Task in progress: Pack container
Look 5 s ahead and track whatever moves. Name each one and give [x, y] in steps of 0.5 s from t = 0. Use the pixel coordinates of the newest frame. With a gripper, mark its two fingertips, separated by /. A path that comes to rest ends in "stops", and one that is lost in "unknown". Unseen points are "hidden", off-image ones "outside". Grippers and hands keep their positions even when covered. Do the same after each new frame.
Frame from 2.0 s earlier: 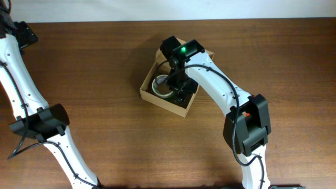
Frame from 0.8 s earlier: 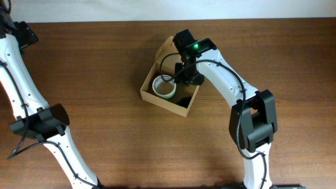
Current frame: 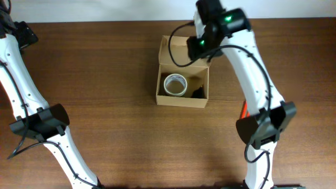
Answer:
orange utility knife: [247, 111] [247, 111] [247, 111] [247, 111] [247, 111] [247, 111] [247, 111] [251, 112] [251, 112] [253, 78] [224, 69]
robot's right gripper: [190, 55]/[204, 53] [225, 58]/[243, 57] [241, 101]/[259, 105] [234, 110]/[249, 118] [235, 112]/[249, 120] [236, 111]/[251, 118] [242, 113]/[255, 119] [247, 114]/[253, 117] [248, 114]/[252, 116] [251, 79]/[255, 80] [220, 59]/[223, 58]

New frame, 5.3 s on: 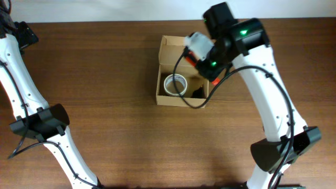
white tape roll: [175, 85] [175, 85] [175, 85] [174, 86] [173, 88] [172, 92] [171, 95] stops
small black item: [198, 93] [198, 93] [198, 93] [198, 95] [197, 97] [197, 99] stops
orange utility knife: [202, 69] [184, 81] [181, 91] [182, 93] [184, 96] hidden hidden hidden hidden hidden hidden
robot's right gripper: [199, 73]/[202, 70] [185, 85]/[185, 82] [182, 92]/[182, 90] [184, 91]/[184, 89] [186, 100]/[186, 99] [183, 104]/[186, 92] [177, 88]/[182, 75] [189, 67]/[200, 54] [279, 71]/[295, 73] [265, 103]/[278, 107] [257, 108]/[268, 110]

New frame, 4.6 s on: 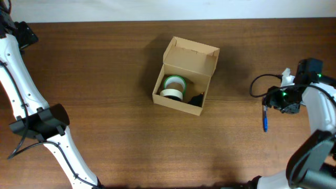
blue pen: [265, 114] [265, 114] [265, 114] [267, 114] [268, 92] [246, 72] [200, 69] [181, 85] [181, 96] [180, 98] [178, 98]
robot's right gripper: [263, 103]/[275, 107] [257, 107]/[269, 109] [260, 109]/[271, 110] [265, 111]/[268, 112] [263, 99]/[264, 100] [251, 53]/[251, 53] [182, 69]/[183, 69] [176, 86]/[176, 86] [178, 95]/[178, 95] [177, 99]/[177, 99] [177, 99]/[177, 98]

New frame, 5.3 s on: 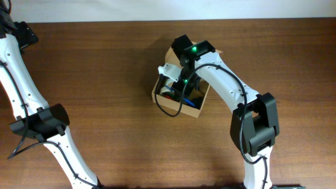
cardboard box with hinged lid: [186, 77] [186, 77] [186, 77] [186, 77] [186, 77] [186, 77] [186, 77] [186, 77] [184, 75] [176, 73] [175, 72]
small black item: [196, 102] [196, 102] [196, 102] [196, 102] [196, 102] [196, 102] [196, 102] [196, 102] [197, 99] [195, 90] [195, 89]
blue pen: [180, 96] [185, 92] [188, 92] [189, 92] [189, 92] [189, 92] [189, 92] [189, 92] [188, 90] [186, 87] [186, 87]
robot's left gripper: outside/[27, 42] outside/[27, 42] outside/[27, 42] outside/[27, 42] outside/[27, 42] outside/[27, 42] [37, 51]/[54, 37] [95, 45]/[95, 45] [114, 53]/[114, 53] [114, 54]/[114, 54] [134, 62]/[134, 62]
robot's right gripper: [178, 95]/[179, 94] [183, 90]/[183, 89] [181, 92]/[185, 86] [175, 68]/[181, 61] [194, 53]/[205, 49] [255, 53]/[264, 56] [226, 71]/[231, 72] [224, 68]/[224, 68] [215, 61]/[215, 61] [199, 54]/[199, 54] [217, 55]/[217, 55]

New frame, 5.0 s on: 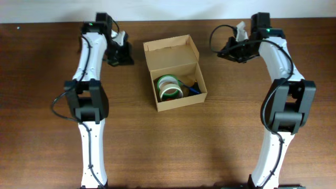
cardboard box with hinged lid: [175, 72] [177, 72] [178, 71] [178, 68] [176, 74] [174, 80] [172, 85] stops
robot's left gripper: [136, 63]/[136, 63] [156, 58]/[156, 58] [159, 52]/[159, 52] [163, 39]/[163, 39] [163, 25]/[163, 25] [168, 45]/[168, 45] [167, 50]/[167, 50] [156, 43]/[156, 43] [141, 75]/[141, 75] [150, 75]/[150, 75] [150, 86]/[150, 86]
robot's right gripper: [218, 55]/[218, 55] [208, 60]/[208, 60] [199, 57]/[199, 57] [197, 52]/[197, 52] [202, 40]/[202, 40] [192, 47]/[192, 47] [193, 57]/[193, 57] [203, 62]/[203, 62] [208, 73]/[208, 73] [203, 75]/[203, 75] [202, 82]/[202, 82]

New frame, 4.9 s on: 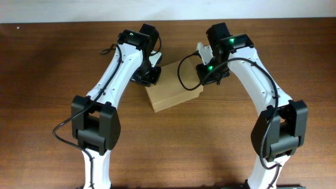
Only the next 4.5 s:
robot's left gripper: [150, 86]/[150, 86] [151, 84]/[151, 84] [140, 57]/[140, 57] [72, 40]/[72, 40] [51, 44]/[73, 40] [46, 44]/[78, 40] stops
robot's right gripper: [202, 81]/[202, 81] [201, 84]/[201, 84] [205, 58]/[205, 58] [255, 48]/[255, 48] [266, 52]/[267, 52] [253, 52]/[280, 55] [253, 52]/[280, 55] [255, 51]/[282, 55] [262, 56]/[293, 58] [251, 105]/[281, 105]

